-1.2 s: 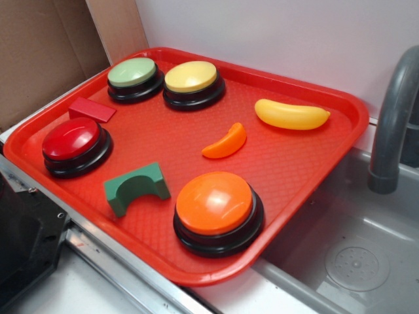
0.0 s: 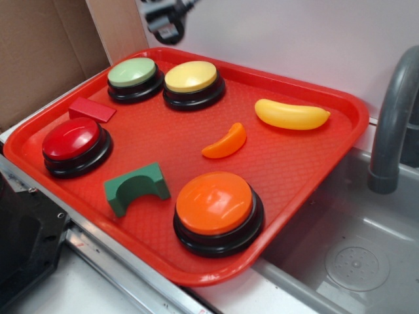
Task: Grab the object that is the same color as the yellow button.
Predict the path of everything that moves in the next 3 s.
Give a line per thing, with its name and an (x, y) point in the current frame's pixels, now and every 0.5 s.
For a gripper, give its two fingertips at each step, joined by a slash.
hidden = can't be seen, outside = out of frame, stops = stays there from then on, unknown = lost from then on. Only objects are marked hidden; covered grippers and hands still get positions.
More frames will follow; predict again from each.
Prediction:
yellow toy banana: (291, 115) (291, 115) (291, 115) (286, 119) (265, 135) (247, 117) (223, 44)
orange toy fruit slice: (227, 143) (227, 143) (227, 143) (218, 148) (192, 161) stops
robot's right gripper: (191, 1)/(187, 37) (259, 68)/(242, 102) (294, 88)/(275, 122) (296, 105)/(280, 139) (267, 146)/(256, 171) (246, 143)/(239, 166) (160, 20)/(169, 39)

